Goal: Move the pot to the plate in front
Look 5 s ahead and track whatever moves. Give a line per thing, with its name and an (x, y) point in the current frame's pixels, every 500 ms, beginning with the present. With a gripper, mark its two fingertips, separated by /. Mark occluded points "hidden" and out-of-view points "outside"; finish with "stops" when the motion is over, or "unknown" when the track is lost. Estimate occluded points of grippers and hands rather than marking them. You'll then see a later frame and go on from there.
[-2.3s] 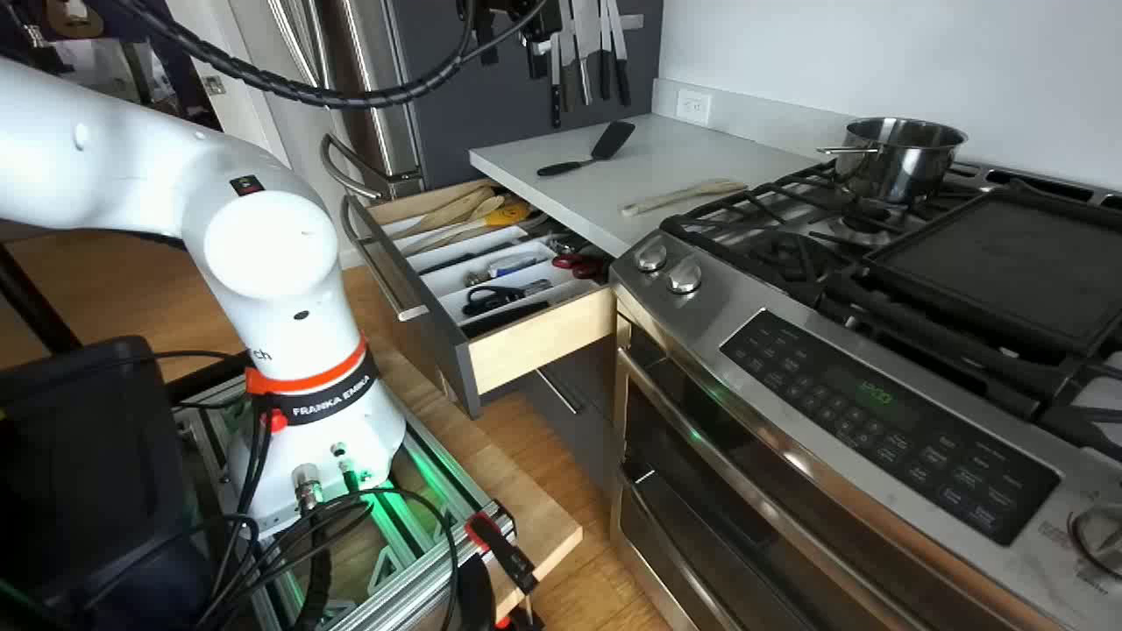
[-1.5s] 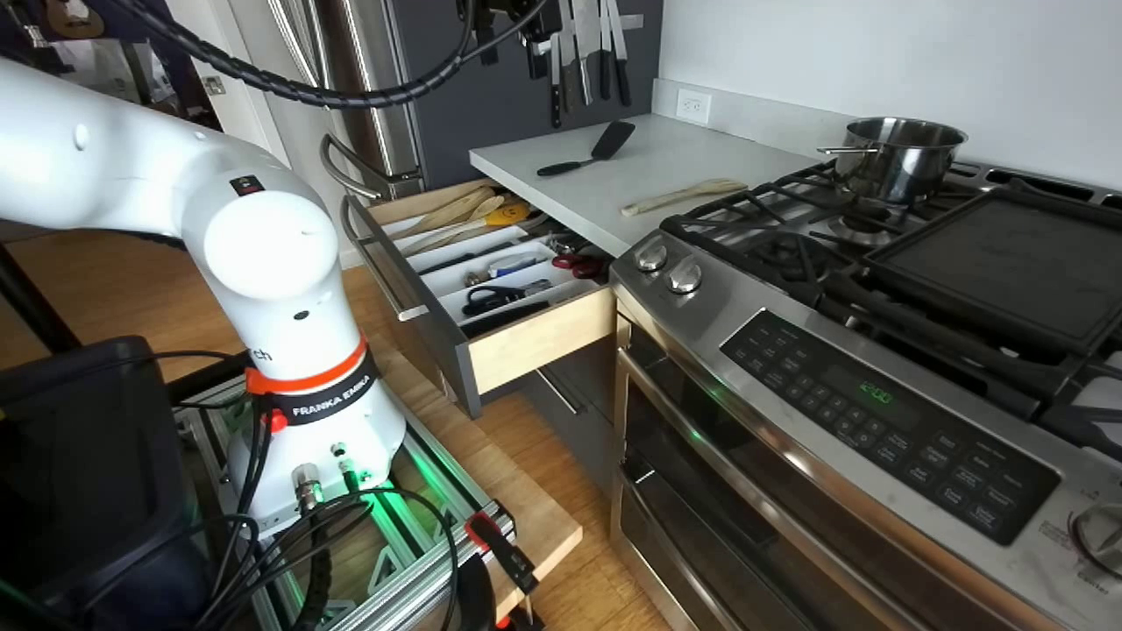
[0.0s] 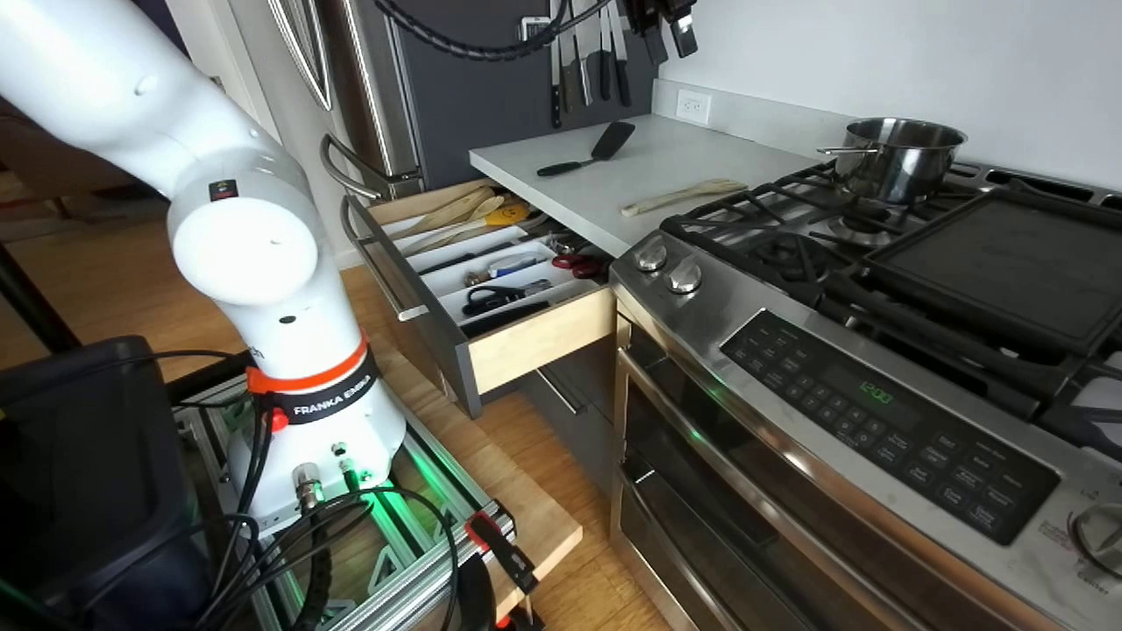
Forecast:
gripper: (692, 55)/(665, 64) (768, 58)/(743, 90) (794, 54)/(770, 96) (803, 36)/(776, 88) (820, 60)/(790, 114) (842, 104)/(811, 152) (866, 121)/(831, 168) (888, 121)/(851, 170) (875, 106)/(846, 161) (876, 114)/(856, 161) (881, 124)/(866, 158)

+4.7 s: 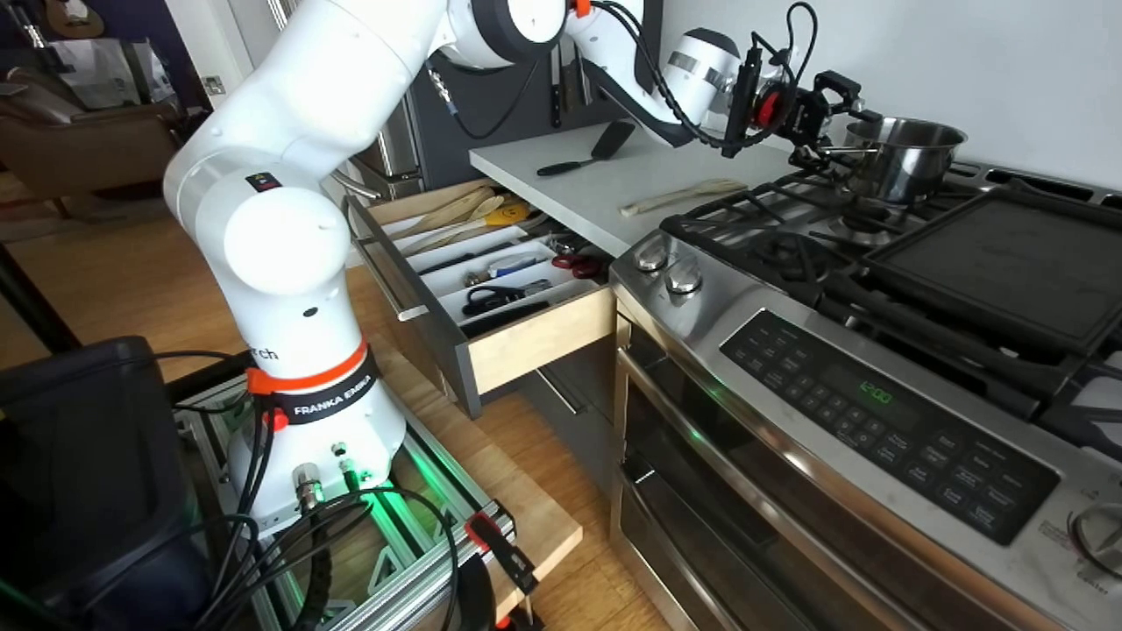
stainless steel pot: (896, 160) (896, 160) (896, 160) (896, 159) (898, 158) (904, 145) (915, 123) (919, 108) (877, 79) (831, 78) (827, 87)
gripper: (879, 118)/(861, 162) (880, 125)/(866, 158) (881, 121)/(863, 158) (879, 125)/(863, 154) (873, 141)/(868, 149) (873, 137)/(871, 141) (880, 119)/(879, 123) (881, 98)/(879, 103) (815, 74)/(813, 79) (734, 77)/(733, 82) (732, 79)/(730, 84)

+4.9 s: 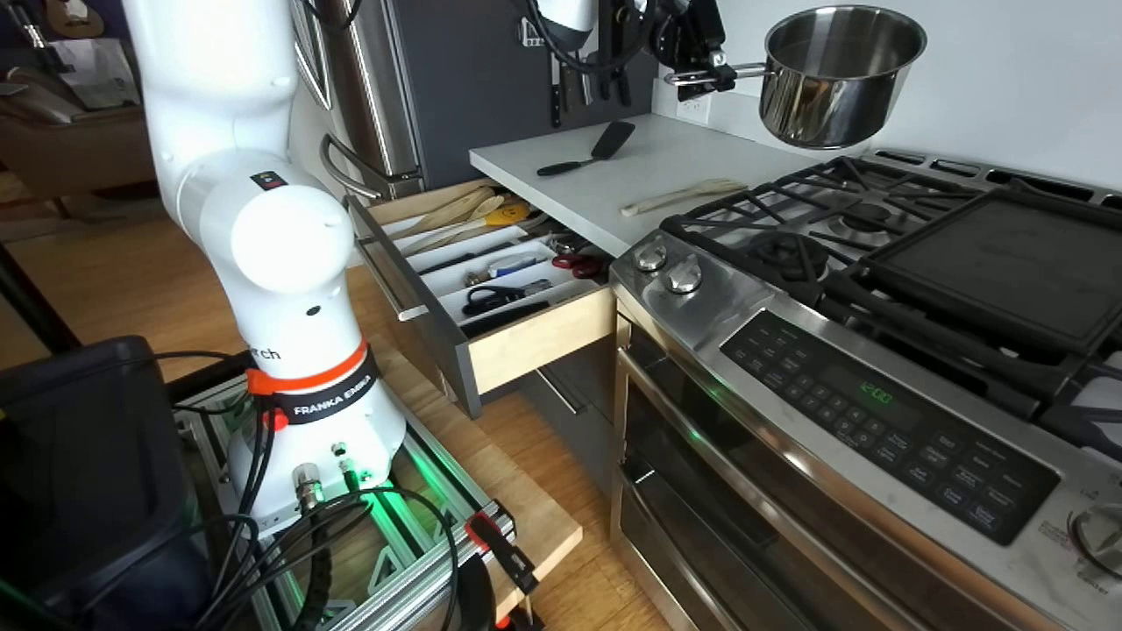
stainless steel pot: (831, 75) (816, 120) (812, 150) (809, 173) (807, 181) (806, 187) stops
gripper: (732, 78)/(731, 83) (718, 101)/(716, 106) (708, 135)/(707, 140) (713, 154)/(711, 159) (713, 165)/(712, 170) (713, 170)/(712, 175) (713, 173)/(712, 177) (717, 172)/(716, 178) (723, 141)/(718, 178) (715, 126)/(699, 187) (684, 104)/(666, 161)

